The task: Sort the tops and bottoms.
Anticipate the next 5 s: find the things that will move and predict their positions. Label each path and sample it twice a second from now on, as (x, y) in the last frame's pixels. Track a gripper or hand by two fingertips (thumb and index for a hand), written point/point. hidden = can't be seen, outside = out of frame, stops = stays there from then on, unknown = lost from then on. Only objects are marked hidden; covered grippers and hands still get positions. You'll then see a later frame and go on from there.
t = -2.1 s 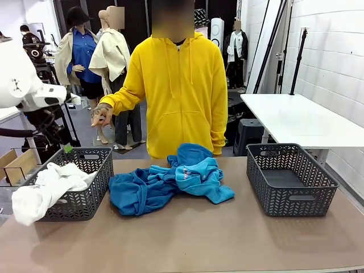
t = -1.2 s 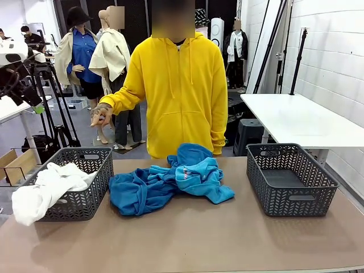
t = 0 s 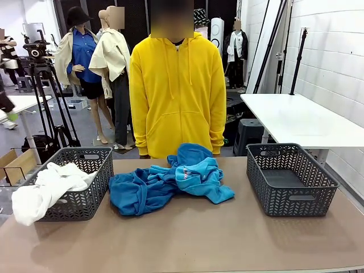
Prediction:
robot's left gripper: (12, 121)/outside outside stops
robot's right gripper: outside outside outside/(339, 101) (285, 89)/(260, 97) (246, 130)/(225, 141) (245, 144)/(225, 154) (242, 143)/(223, 154) (217, 158)/(202, 167) (216, 167)/(201, 175) (214, 171)/(200, 178) (210, 172)/(204, 175)

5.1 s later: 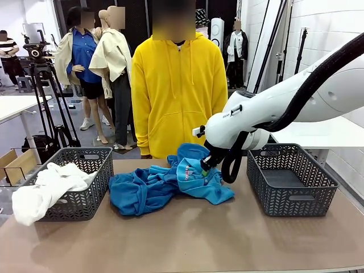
light blue polo shirt: (197, 180) (198, 176) (205, 155) (206, 111) (216, 83) (211, 82) (212, 83) (212, 84) (211, 84) (209, 82) (190, 78)
hand on the left: (150, 164)/(147, 169) (150, 164)/(147, 169) (150, 164)/(147, 169) (150, 164)/(147, 169) (150, 163)/(147, 168) (150, 162)/(146, 167) (119, 141)/(111, 144) (95, 124)/(82, 123) (94, 122)/(80, 121) (96, 123)/(83, 122) (100, 121)/(87, 121)
robot's right gripper: (209, 173)/(204, 175) (210, 165)/(208, 166) (218, 127)/(216, 129) (225, 60)/(223, 62) (221, 20)/(218, 22) (222, 18)/(219, 20) (222, 17)/(219, 19) (222, 17)/(219, 19) (222, 17)/(219, 19) (222, 17)/(219, 19) (196, 3)/(193, 5)

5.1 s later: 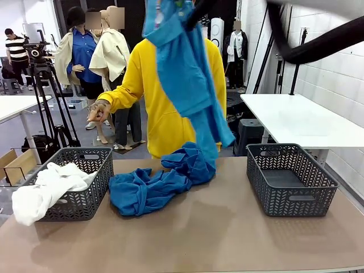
light blue polo shirt: (187, 77) (108, 91) (99, 102) (105, 105) (111, 108) (117, 111) (109, 124) (81, 91) (79, 116) (77, 140) (80, 154)
robot's right gripper: (183, 2)/(180, 5) (107, 26)/(104, 29) (92, 25)/(89, 28) (94, 26)/(90, 29) (103, 32)/(100, 35) (116, 40)/(113, 41) (90, 44)/(86, 43) (69, 6)/(64, 5) (53, 19)/(47, 17) (52, 69)/(47, 68) (71, 134)/(67, 135)

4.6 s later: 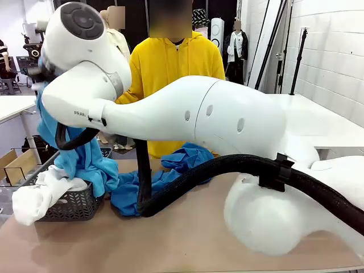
light blue polo shirt: (77, 145) (80, 157) (82, 166) (80, 170) (80, 173) (81, 172) stops
hand on the left: (105, 121)/(92, 121) (105, 121)/(92, 121) (104, 120)/(91, 120) (104, 120)/(91, 120) (103, 120)/(90, 120) (102, 119)/(89, 119) (102, 119)/(89, 119) (103, 120)/(90, 120) (108, 126)/(96, 127) (131, 150)/(122, 154) (147, 162)/(143, 167)
robot's right gripper: (56, 85)/(51, 85) (71, 134)/(67, 135) (69, 127)/(65, 128) (68, 155)/(64, 156) (77, 183)/(74, 184) (82, 180)/(71, 183) (87, 168)/(62, 178) (95, 152)/(68, 162) (94, 156)/(67, 167) (94, 155)/(68, 166) (134, 117)/(108, 127)

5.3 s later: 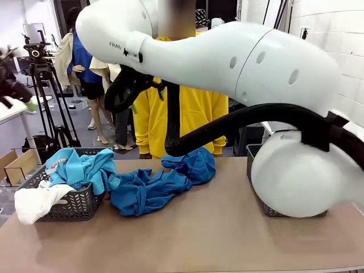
robot's left gripper: (33, 111)/(11, 108) (70, 109)/(51, 106) (65, 106)/(46, 103) (85, 110)/(65, 106) (126, 126)/(105, 120) (128, 127)/(106, 121) (148, 135)/(127, 127) (164, 152)/(145, 143) (162, 175)/(146, 164) (161, 178)/(147, 168) (163, 189)/(153, 177)
robot's right gripper: (161, 101)/(136, 112) (187, 98)/(159, 109) (193, 97)/(165, 108) (294, 86)/(261, 96) (357, 149)/(317, 148) (357, 130)/(317, 132) (357, 130)/(325, 127) (350, 129)/(320, 126) stops

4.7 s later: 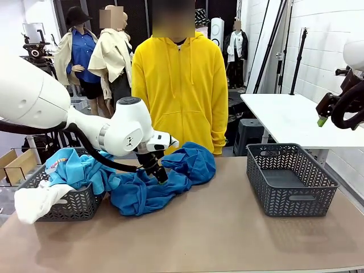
dark blue garment: (147, 192) (146, 193) (146, 194) (146, 194) (146, 194) (146, 194) (147, 192) (149, 183) (149, 155) (153, 131) (158, 119)
robot's left gripper: (162, 185)/(150, 173) (161, 189)/(150, 178) (153, 191)/(140, 181) (154, 196)/(140, 187) (153, 198)/(142, 192) (151, 197)/(147, 194) (151, 195)/(149, 194) (151, 178)/(149, 177) (150, 146)/(148, 145) (154, 111)/(152, 110) (161, 98)/(160, 96)

